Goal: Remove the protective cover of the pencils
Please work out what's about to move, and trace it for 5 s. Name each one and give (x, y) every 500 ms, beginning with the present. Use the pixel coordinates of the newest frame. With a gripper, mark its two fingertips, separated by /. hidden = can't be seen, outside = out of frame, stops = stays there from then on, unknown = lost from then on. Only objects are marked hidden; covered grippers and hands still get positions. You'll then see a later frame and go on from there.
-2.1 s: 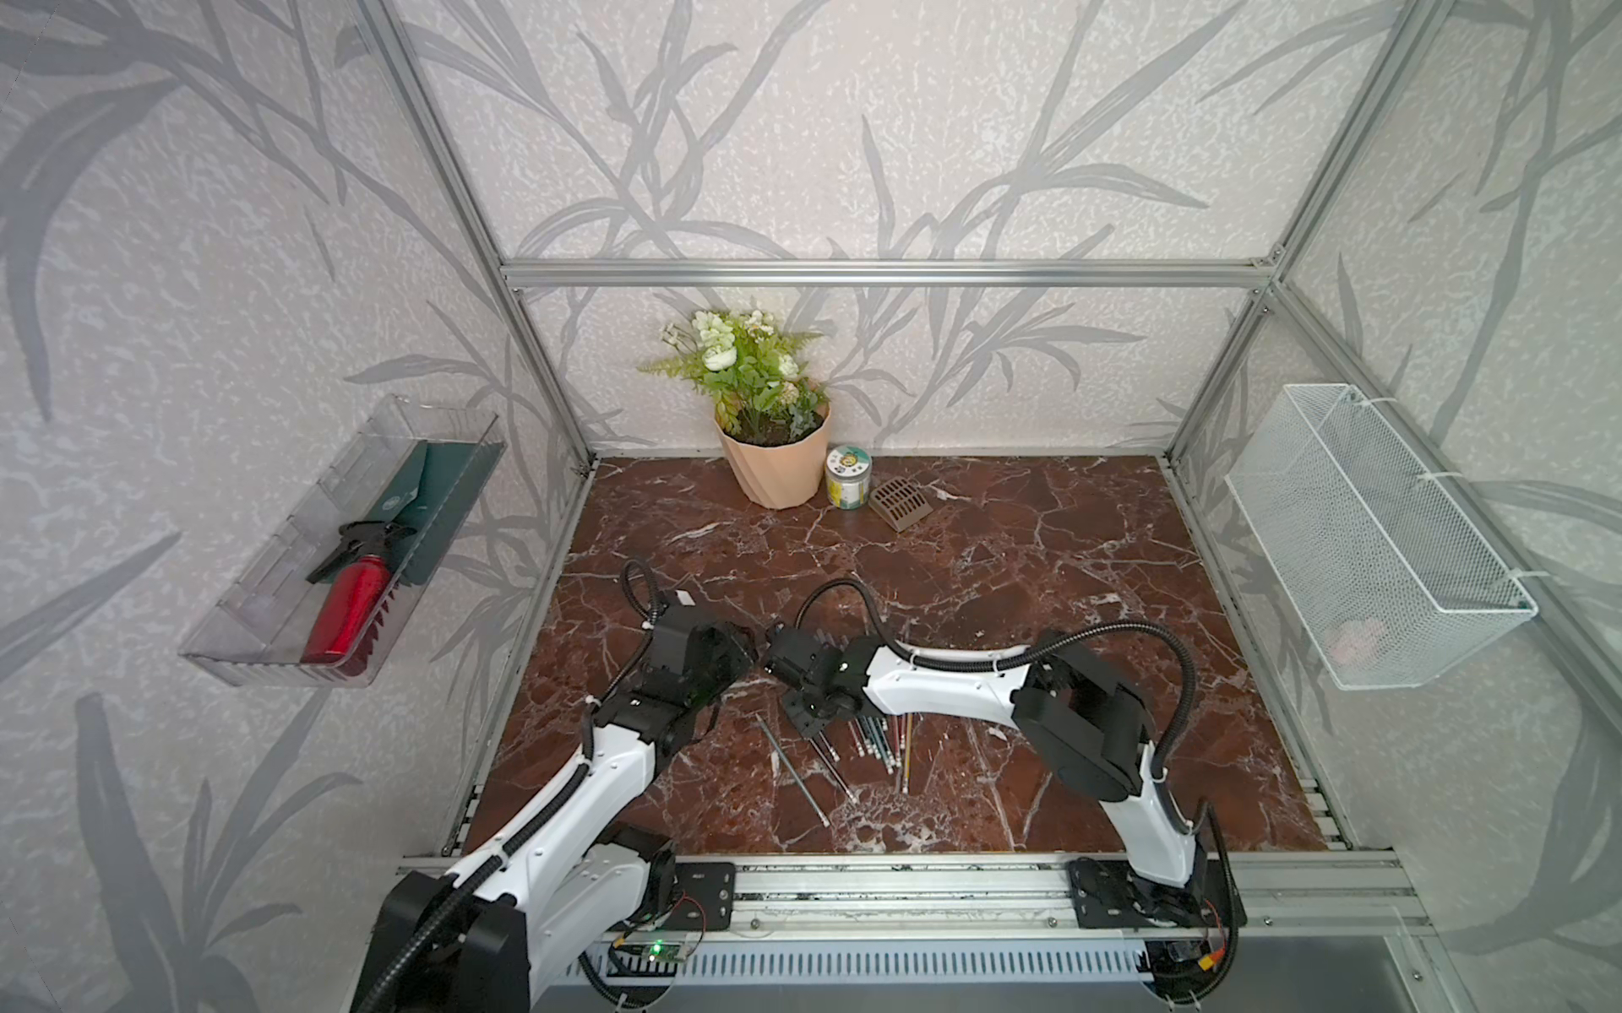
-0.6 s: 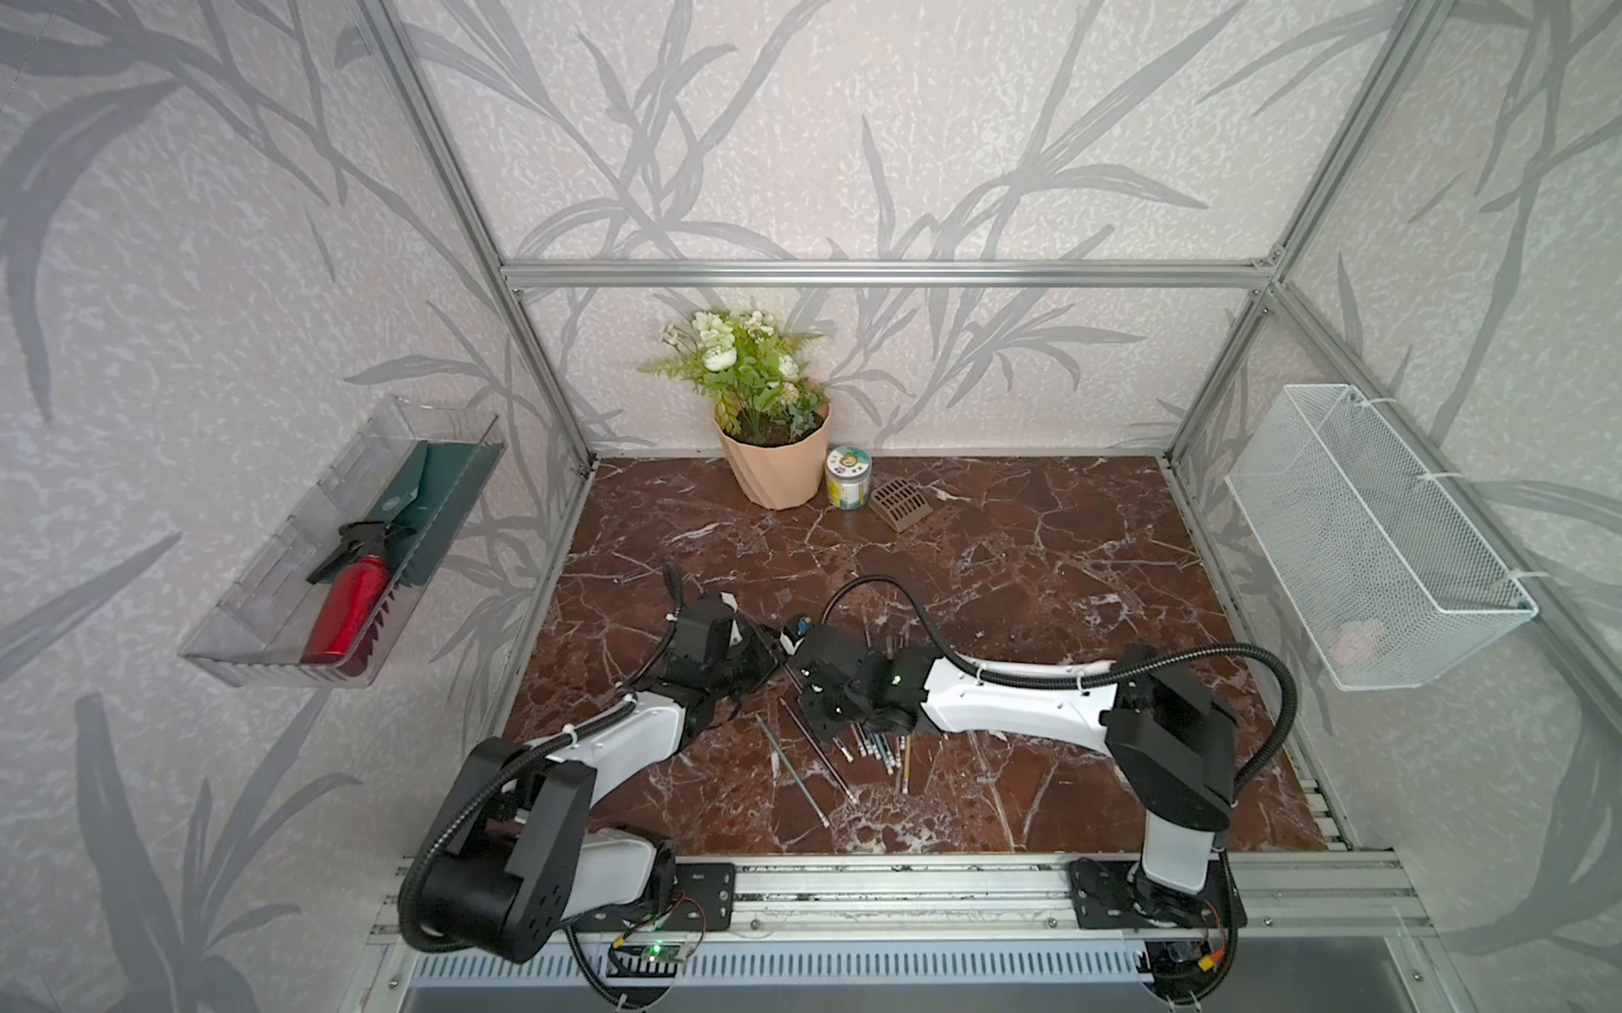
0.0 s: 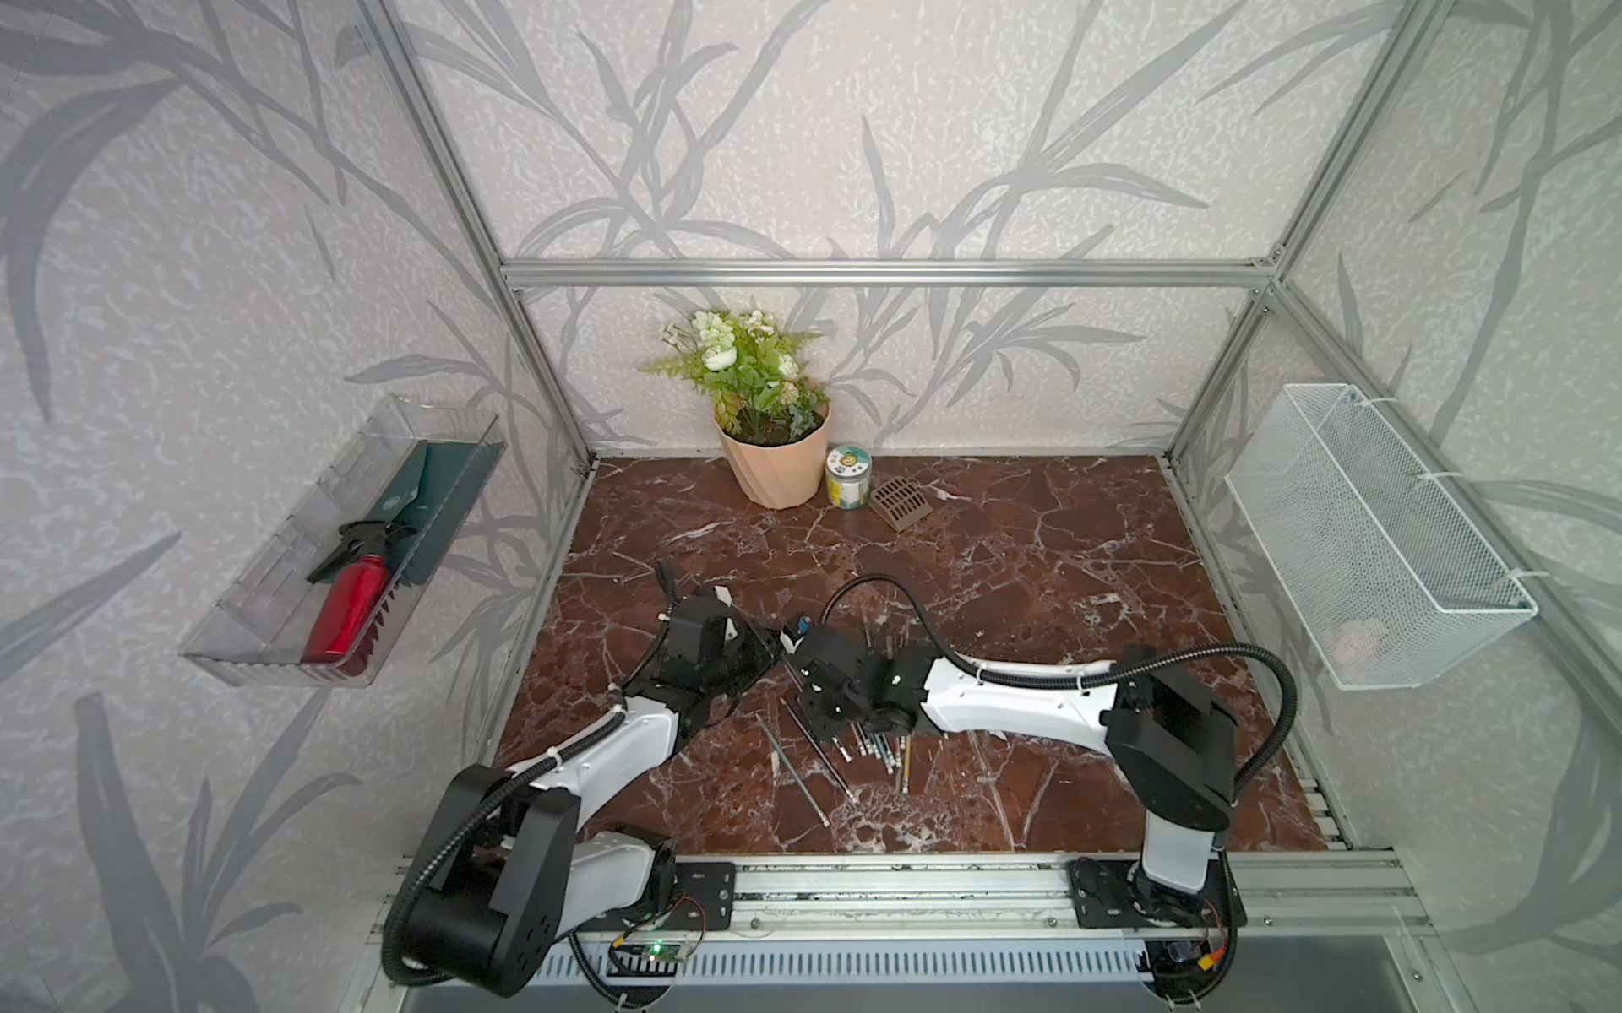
robot's left gripper: (783, 641)/(787, 637) (783, 642)/(789, 635) (787, 640)/(790, 637) (787, 642)/(790, 639) (786, 640)/(789, 637) (779, 640)/(782, 638) (777, 635)/(780, 632) (762, 600)/(764, 597) (763, 603)/(765, 600) (775, 626)/(778, 624) (780, 625)/(782, 623)

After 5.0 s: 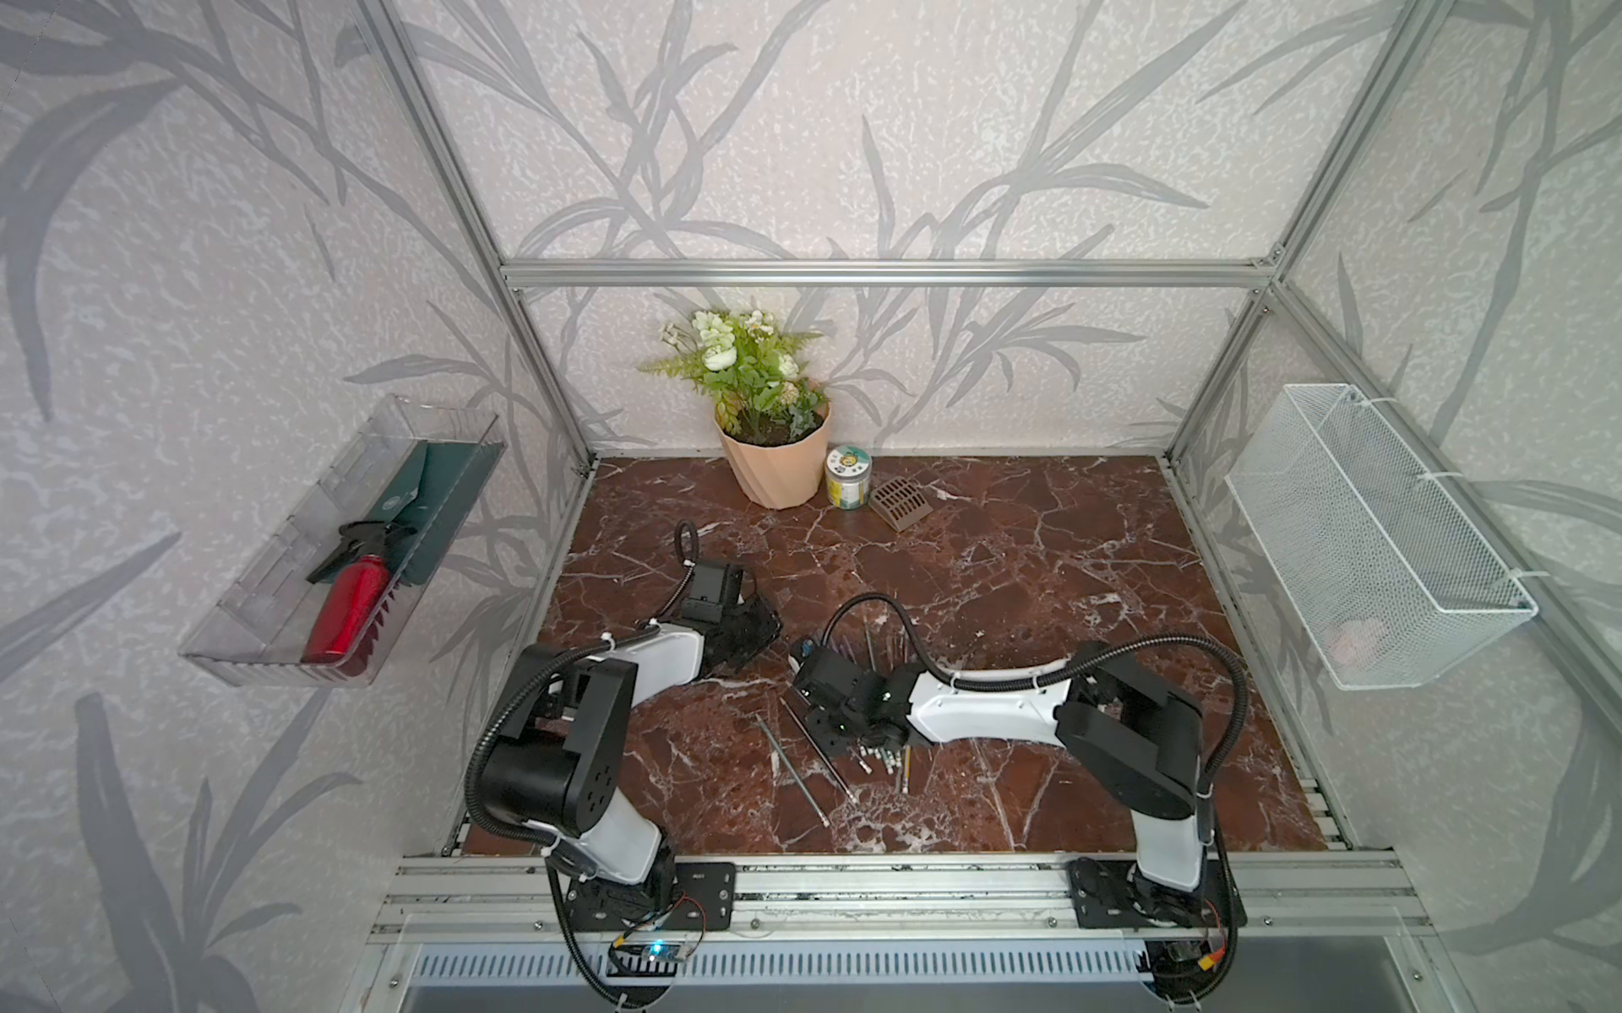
yellow pencil: (907, 742) (907, 742) (907, 742) (912, 742) (929, 741) (946, 740) (992, 735) (1027, 734) (1043, 734) stops
robot's right gripper: (815, 719)/(827, 710) (826, 686)/(836, 679) (834, 687)/(841, 682) (830, 689)/(837, 685) (831, 693)/(839, 687) (832, 690)/(834, 688) (830, 689)/(832, 688) (884, 652)/(910, 643) (1041, 655)/(1070, 667) (1019, 669)/(1039, 677) (922, 645)/(950, 639)

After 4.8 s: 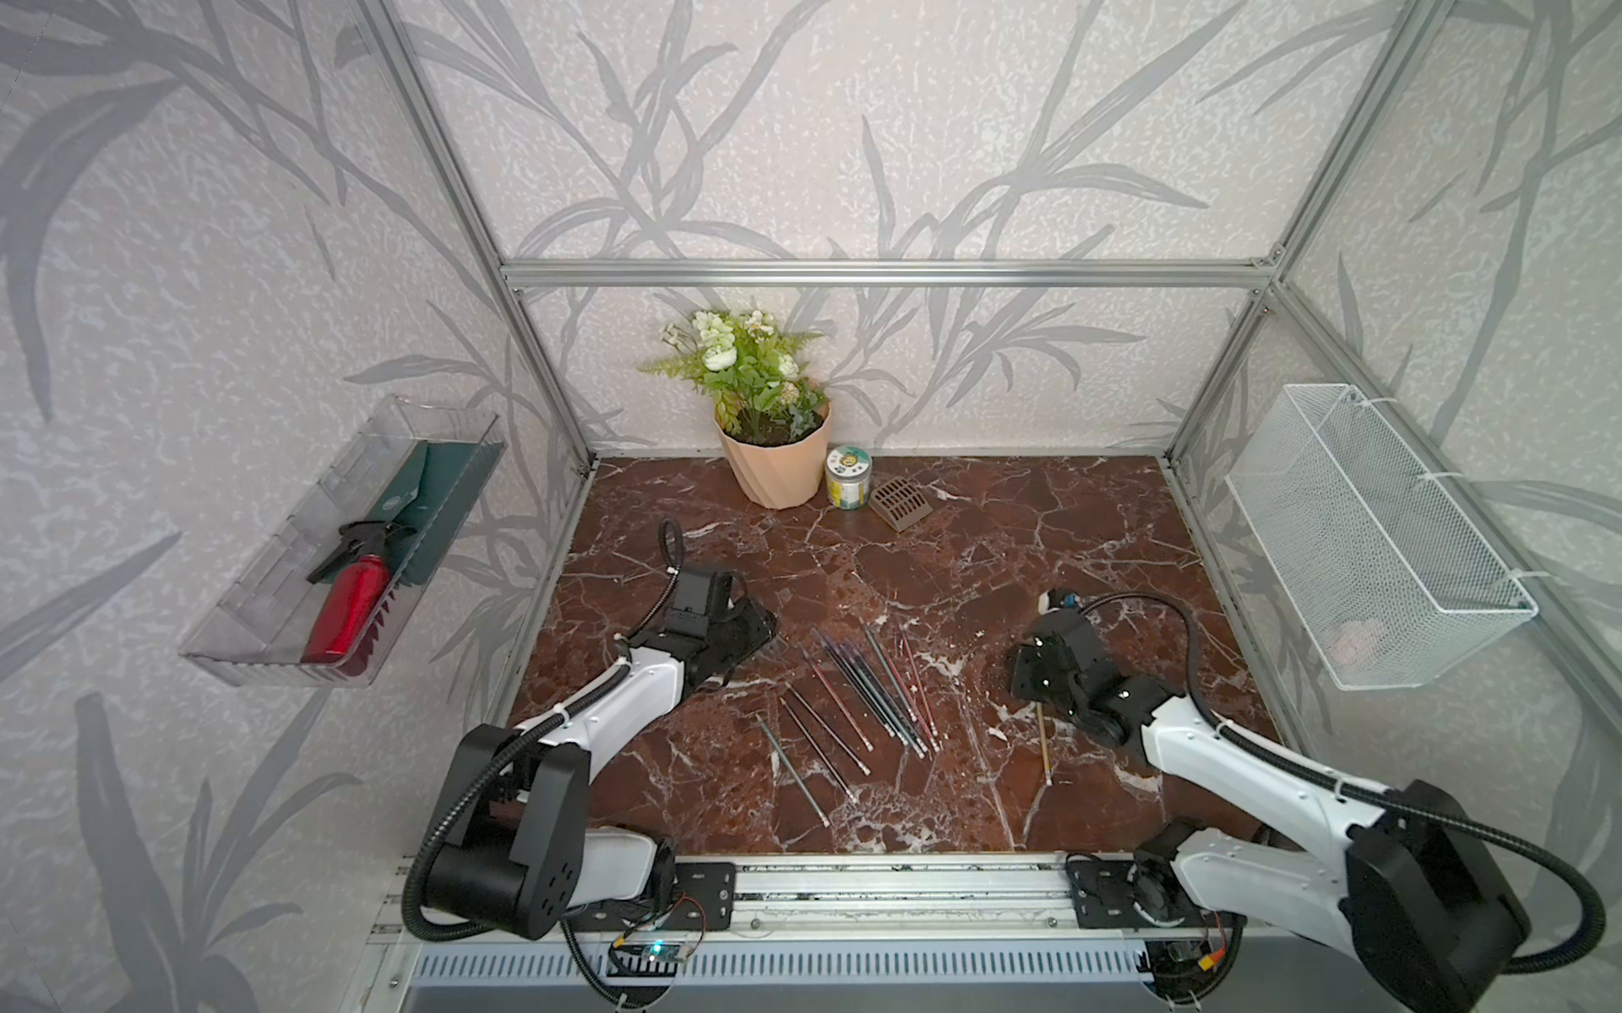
robot's right gripper: (1005, 658)/(1031, 663) (831, 692)/(853, 675) (822, 718)/(838, 702) (833, 712)/(845, 701) (835, 701)/(838, 698) (837, 700)/(839, 698) (825, 695)/(827, 694) (820, 695)/(822, 693) (813, 688)/(815, 687) (802, 692)/(818, 680) (797, 682)/(800, 681)

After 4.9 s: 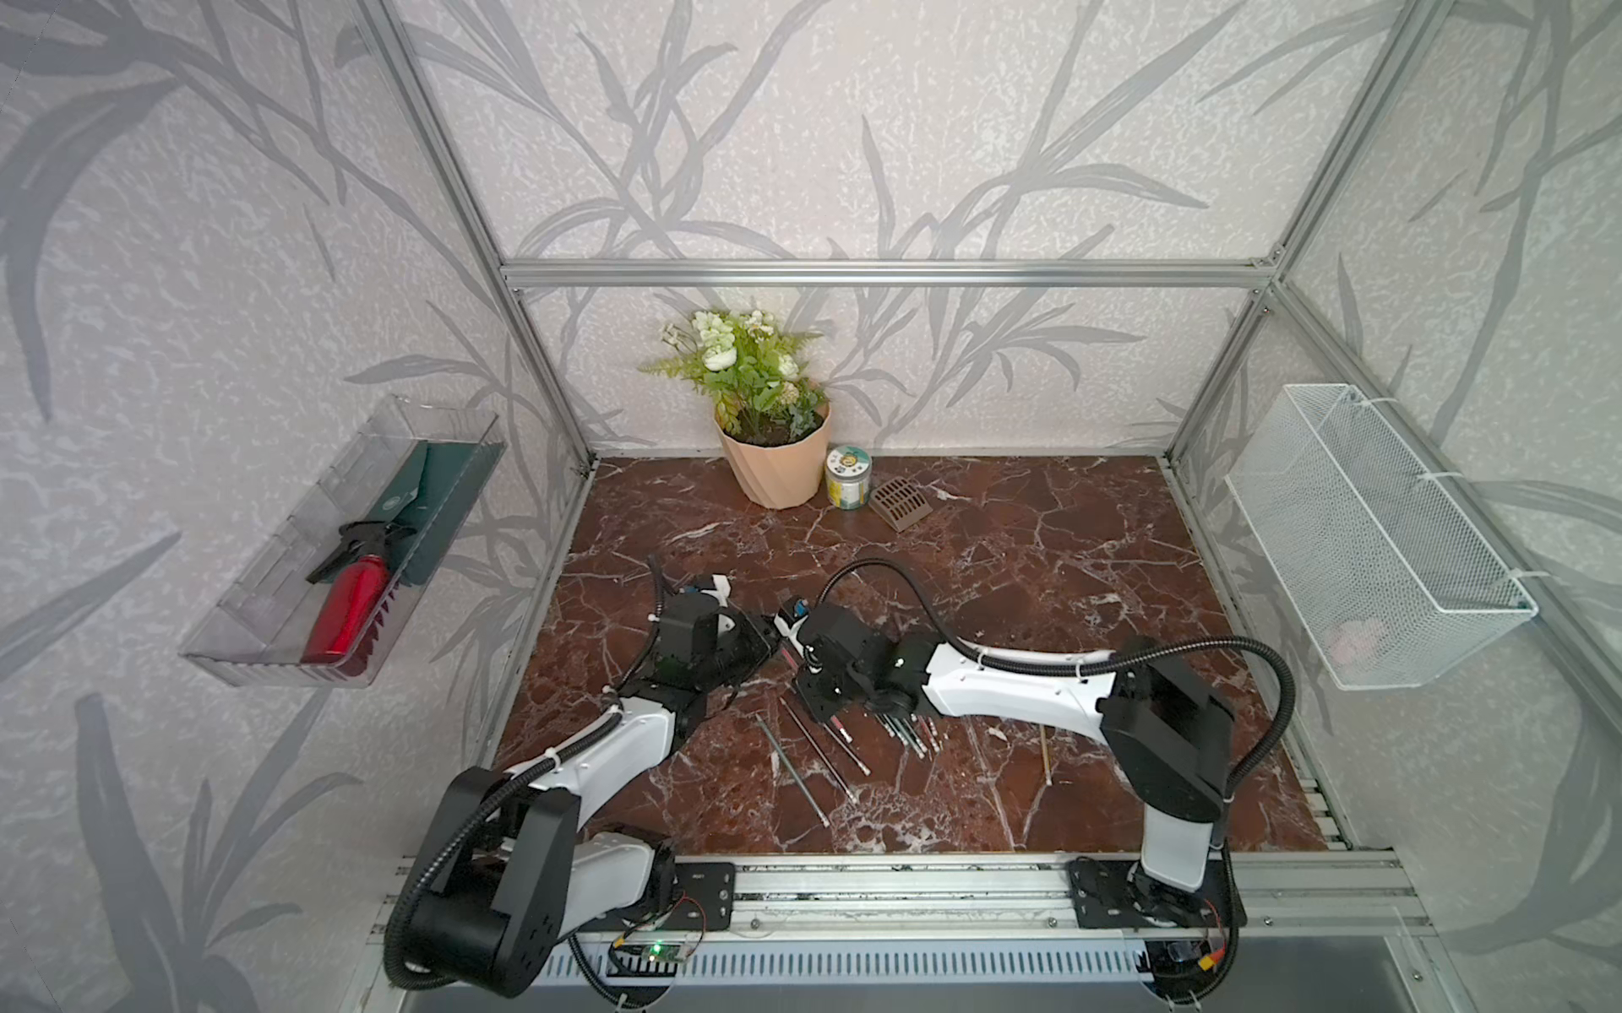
red pencil 2: (814, 691) (821, 696) (846, 716) (855, 716) (848, 710) (842, 716) stops
robot's right gripper: (797, 682)/(799, 680) (805, 693)/(807, 691) (839, 722)/(841, 720) (839, 706)/(841, 705) (833, 706)/(836, 704) (829, 710)/(837, 705) (827, 712)/(840, 701) (835, 694)/(850, 684) (847, 691)/(862, 681) stops

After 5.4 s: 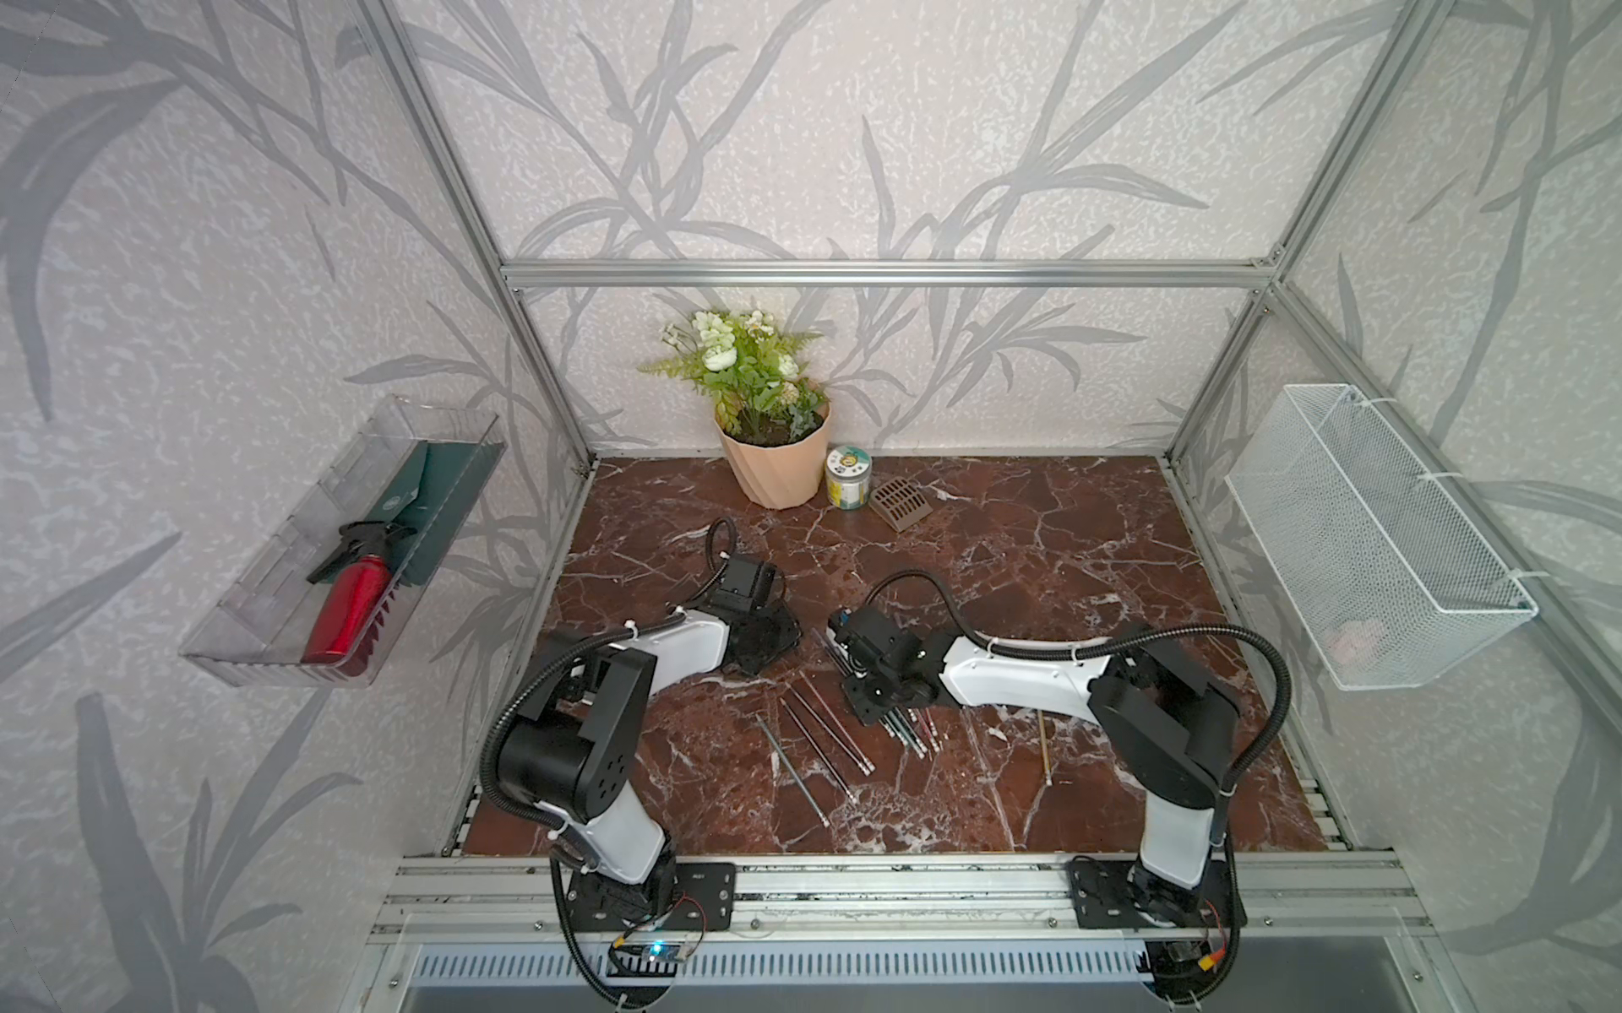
dark pencil: (862, 689) (857, 689) (852, 685) (847, 681) (844, 684) (844, 686) (844, 686) (836, 694) stops
robot's right gripper: (850, 697)/(861, 690) (849, 696)/(860, 690) (853, 692)/(856, 690) (847, 692)/(849, 690) (841, 690)/(843, 689) (839, 690)/(841, 689) (840, 687)/(842, 685) (832, 693)/(834, 691) (825, 699)/(828, 696) (805, 698)/(819, 687) (811, 695)/(814, 693)

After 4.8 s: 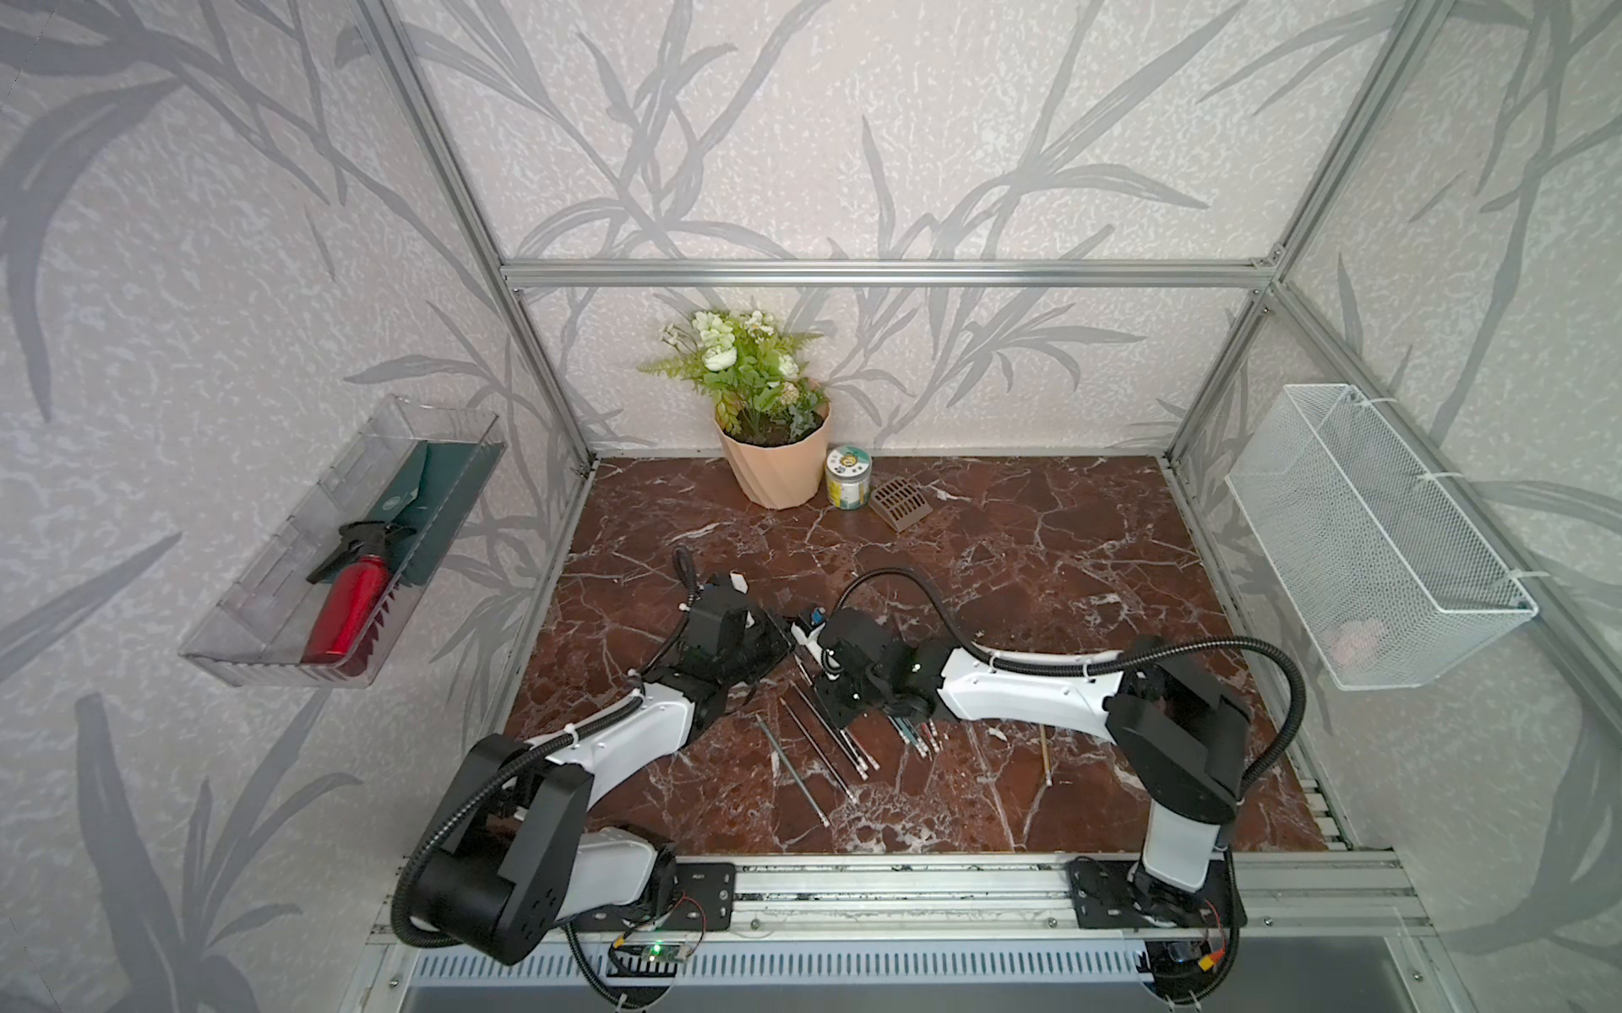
dark pencil: (826, 696) (839, 702) (852, 707) (862, 712) stops
robot's right gripper: (810, 695)/(814, 692) (814, 696)/(817, 694) (845, 682)/(847, 680) (851, 693)/(853, 691) (846, 698)/(849, 696) (837, 705)/(846, 698) (842, 691)/(853, 684) (854, 685)/(864, 678) stops

